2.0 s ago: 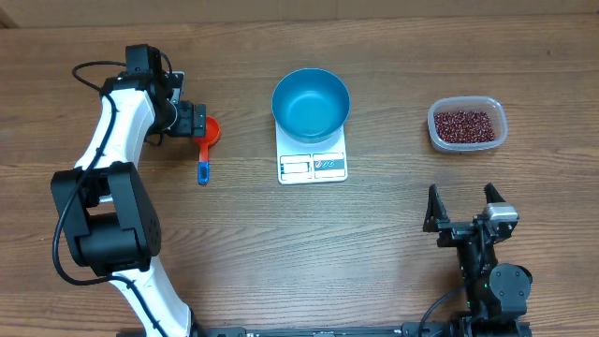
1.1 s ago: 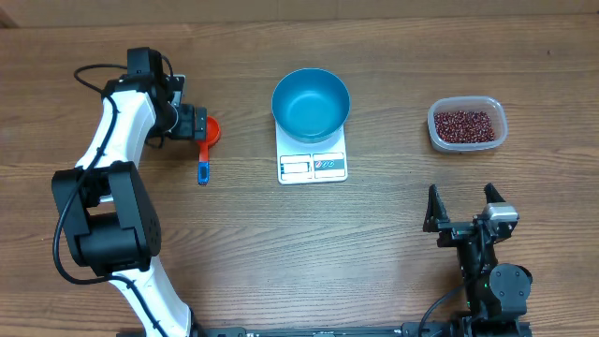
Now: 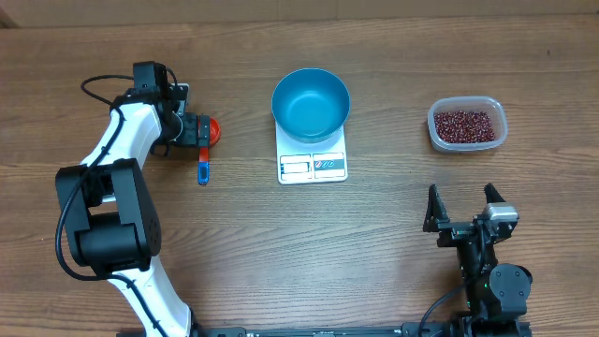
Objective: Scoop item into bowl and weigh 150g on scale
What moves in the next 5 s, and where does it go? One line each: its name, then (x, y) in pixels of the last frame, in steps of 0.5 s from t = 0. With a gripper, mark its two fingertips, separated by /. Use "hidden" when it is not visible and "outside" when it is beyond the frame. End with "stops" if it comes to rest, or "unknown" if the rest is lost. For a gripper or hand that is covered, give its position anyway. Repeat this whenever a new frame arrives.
orange scoop with blue handle: (206, 143) (206, 149) (206, 149) (201, 132) (195, 115) (194, 104) (207, 115) (220, 119) (234, 115) (240, 113) (246, 113)
robot's left gripper: (167, 138)/(207, 137) (169, 143)/(209, 142) (176, 142)/(202, 141) (189, 142)/(189, 141) (187, 142)/(187, 142) (183, 98)/(183, 98) (191, 121)/(191, 121) (210, 126)/(210, 125) (221, 127)/(221, 126) (225, 122)/(225, 122) (229, 123)/(229, 122)
robot's right gripper: (434, 187)/(485, 185) (435, 187)/(485, 185) (435, 187)/(485, 185) (435, 187)/(485, 185) (435, 187)/(485, 185) (435, 187)/(485, 185) (434, 187)/(485, 185) (434, 187)/(485, 185) (442, 186)/(493, 186) (477, 190)/(533, 197) (404, 152)/(440, 149)

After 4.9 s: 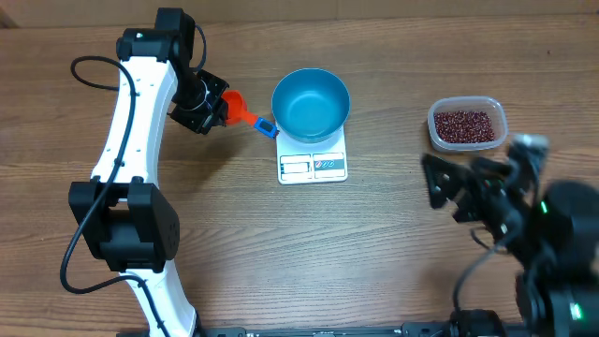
orange scoop with blue handle: (241, 112) (265, 115) (299, 117) (342, 124) (360, 127) (364, 128) (366, 128) (371, 133) (393, 159) (435, 137) (451, 132)
robot's left gripper: (226, 122)/(226, 122) (248, 126)/(248, 126) (285, 129)/(285, 128) (331, 136)/(332, 135) (343, 141)/(343, 141) (349, 145)/(349, 145) (349, 146)/(350, 144) (341, 169)/(360, 125) (331, 167)/(367, 131) (311, 152)/(356, 141) (315, 149)/(315, 149)
robot's right gripper: (422, 157)/(465, 158) (376, 134)/(393, 147) (360, 135)/(374, 146) (360, 132)/(377, 144) (365, 127)/(383, 139) (371, 126)/(379, 130) (377, 129)/(377, 129) (379, 133)/(379, 133) (399, 160)/(399, 160) (441, 137)/(441, 137) (454, 139)/(454, 139)

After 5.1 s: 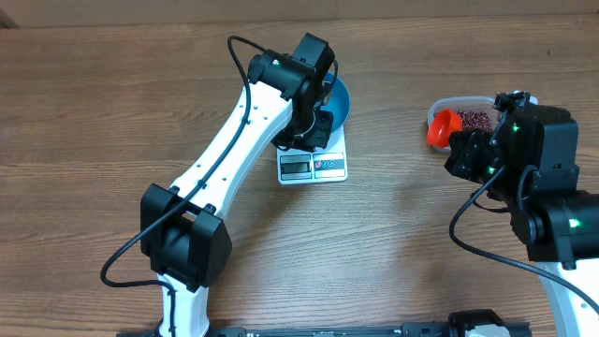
robot's left gripper: (311, 147)/(312, 147) (311, 114)/(311, 114) (319, 138)/(319, 138) (315, 162)/(315, 162) stops

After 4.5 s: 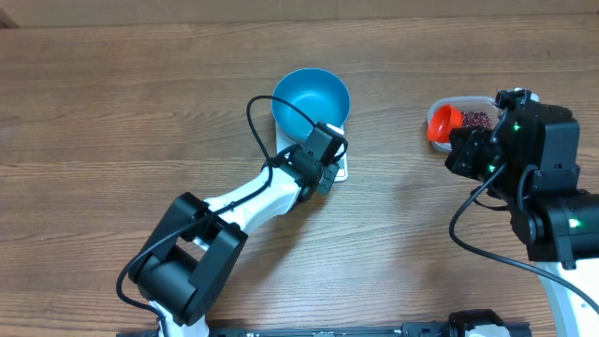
robot's left gripper: (316, 164)/(316, 164) (317, 164)/(317, 164) (315, 160)/(315, 160) (316, 160)/(316, 161) (317, 161)/(317, 161) (317, 163)/(318, 163) (320, 166)/(320, 166) (311, 183)/(311, 184) (288, 160)/(328, 187) (236, 156)/(286, 171) (233, 161)/(283, 178)

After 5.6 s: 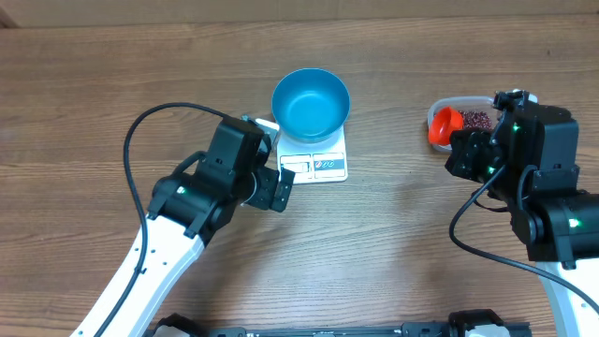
orange scoop with blue handle: (454, 131) (454, 134) (454, 135) (454, 136) (454, 136) (454, 135) (455, 135) (466, 131) (488, 113) (483, 119) (478, 124)
robot's left gripper: (240, 165)/(287, 180) (251, 156)/(296, 180) (238, 164)/(285, 192) (243, 167)/(289, 194) stops
robot's right gripper: (455, 138)/(455, 138) (454, 141)/(454, 141) (454, 143)/(454, 143) (454, 143)/(454, 143) (454, 143)/(454, 143) (454, 142)/(454, 142) (454, 141)/(454, 141) (465, 140)/(465, 140) (499, 110)/(499, 110) (487, 123)/(487, 123) (480, 129)/(480, 129)

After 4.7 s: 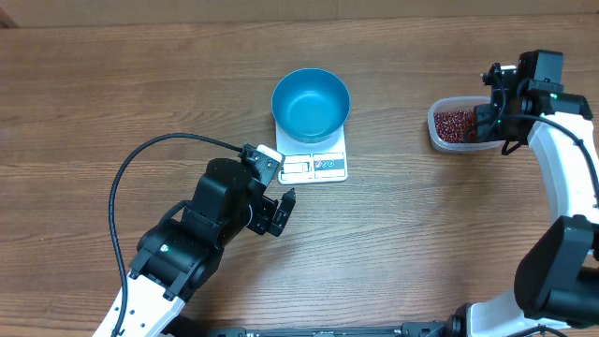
orange scoop with blue handle: (480, 123) (477, 124) (474, 127) (467, 129) (461, 127) (464, 129) (466, 130) (471, 126) (475, 122) (475, 116) (469, 114)
robot's right gripper: (485, 126)/(485, 126) (472, 131)/(473, 131) (476, 133)/(476, 133) (470, 136)/(470, 136) (463, 137)/(464, 137) (470, 140)/(470, 140) (473, 140)/(473, 140) (483, 135)/(483, 135) (489, 136)/(489, 136) (490, 129)/(490, 129) (483, 128)/(483, 128)

